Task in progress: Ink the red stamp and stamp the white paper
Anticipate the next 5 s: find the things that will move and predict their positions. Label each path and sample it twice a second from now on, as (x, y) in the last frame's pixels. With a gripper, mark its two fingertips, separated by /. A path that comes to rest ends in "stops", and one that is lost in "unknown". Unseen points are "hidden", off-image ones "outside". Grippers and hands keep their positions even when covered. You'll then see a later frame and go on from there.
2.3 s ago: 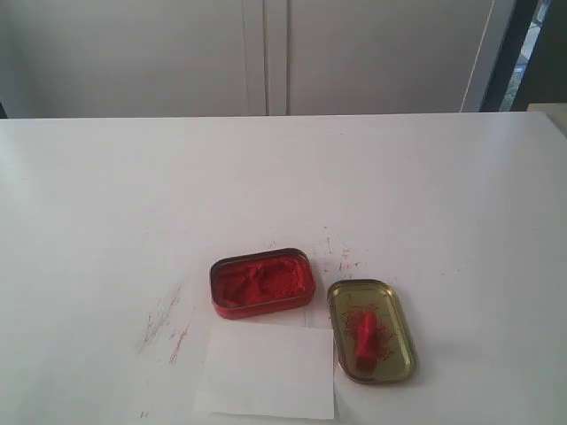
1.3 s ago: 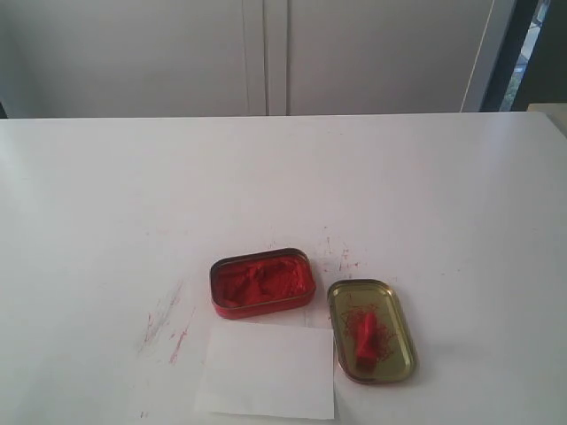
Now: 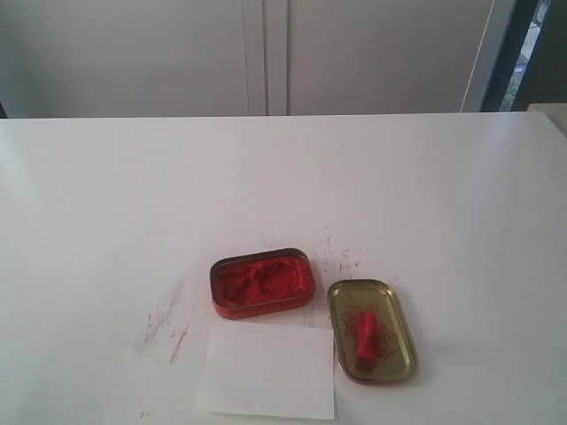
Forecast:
robot's right gripper: outside outside outside outside outside (480, 209)/(480, 209) (395, 279)/(395, 279) (353, 293)/(353, 293) (357, 299)/(357, 299) (373, 307)/(373, 307) (369, 318)/(373, 318)

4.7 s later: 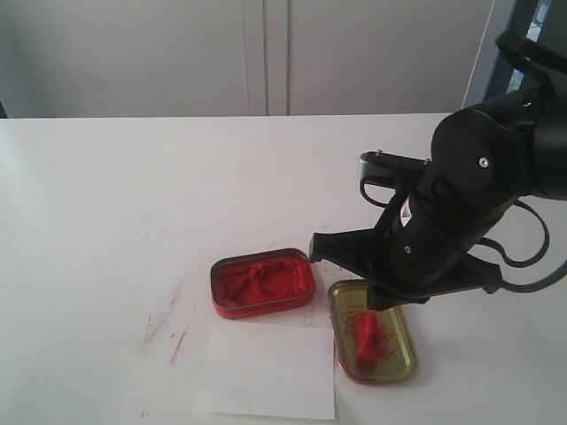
red stamp: (367, 338) (367, 338) (367, 338) (367, 338) (367, 338) (367, 338) (365, 317) (358, 263) (333, 243) (301, 246) (282, 257)
robot's right gripper: (373, 308)/(373, 308) (361, 324)/(380, 329) (353, 331)/(378, 337) (355, 340)/(380, 346) (357, 336)/(381, 341) (361, 336)/(378, 340) (364, 312)/(375, 315) (359, 265)/(370, 265) (330, 239)/(341, 237) (293, 238)/(303, 235) (274, 267)/(283, 264)

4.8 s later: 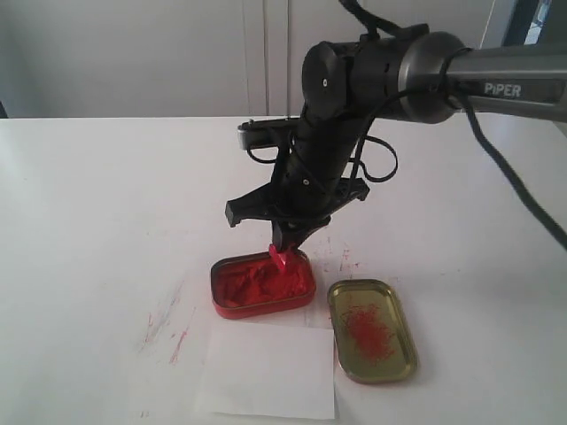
red stamp: (283, 253) (280, 264) (277, 272) (276, 273) (275, 273) (275, 274) (275, 273) (276, 269) (277, 265) (277, 262) (276, 257)
robot's right gripper: (276, 253)/(285, 251) (270, 270)/(279, 268) (269, 273)/(278, 271) (268, 284)/(277, 282) (267, 288)/(276, 286) (267, 288)/(276, 286) (265, 277)/(274, 275) (270, 271)/(278, 269) (268, 259)/(277, 257) (268, 259)/(277, 257) (267, 251)/(276, 249)

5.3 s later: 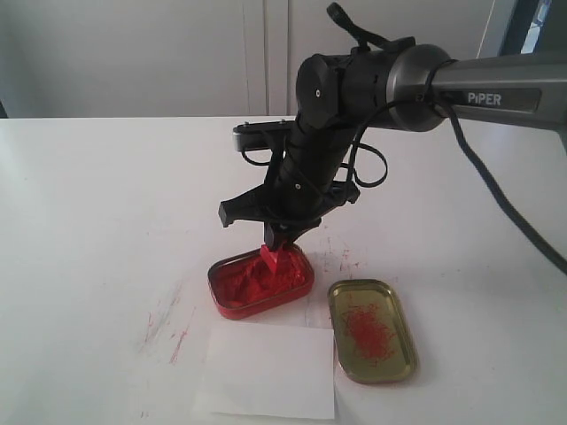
red stamp: (275, 254) (270, 267) (265, 281) (260, 294) (264, 314) (267, 335) (270, 355) (269, 357) (263, 354) stops
robot's right gripper: (267, 251)/(276, 249) (271, 264)/(280, 262) (246, 264)/(255, 259) (255, 291)/(264, 285) (263, 326)/(272, 321) (245, 351)/(255, 345) (266, 349)/(276, 344) (265, 352)/(275, 347) (262, 358)/(272, 352) (261, 361)/(271, 355) (263, 365)/(272, 360)

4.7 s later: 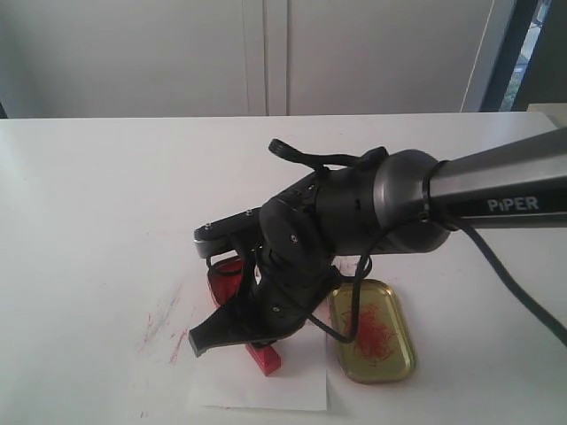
red stamp: (261, 352) (261, 352) (261, 352) (261, 352) (261, 352) (261, 352) (261, 352) (267, 354) (275, 357) (288, 358) (299, 356)
white paper: (260, 363) (260, 363) (260, 363) (260, 363) (260, 363) (260, 363) (260, 363) (266, 365) (275, 369) (289, 370) (300, 370)
robot's right gripper: (261, 361)/(271, 356) (263, 366)/(272, 361) (263, 366)/(272, 361) (262, 367)/(272, 362) (262, 366)/(271, 361) (261, 363)/(271, 358) (264, 362)/(274, 356) (265, 361)/(275, 356) (274, 357)/(284, 353) (283, 352)/(292, 347) (288, 347)/(298, 342)

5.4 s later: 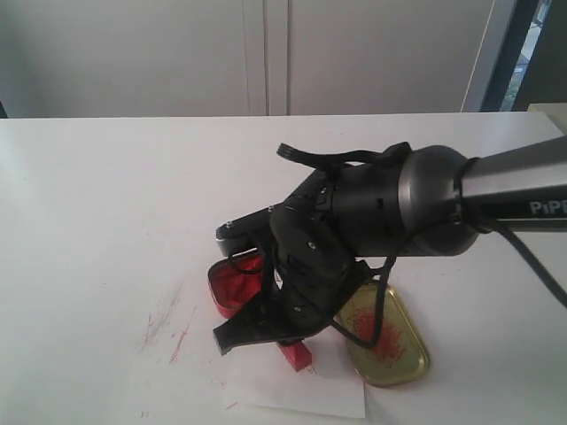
red stamp: (291, 348) (286, 316) (291, 291) (296, 265) (327, 221) (337, 234) (337, 244) (337, 245) (337, 245) (339, 247) (341, 250)
robot's right gripper: (285, 342)/(294, 337) (273, 313)/(283, 309) (274, 299)/(284, 297) (284, 266)/(293, 266) (313, 212)/(321, 215) (322, 225)/(328, 229) (320, 236)/(326, 241) (321, 236)/(326, 241) (321, 236)/(328, 241) (317, 231)/(334, 246) (327, 242)/(346, 257)

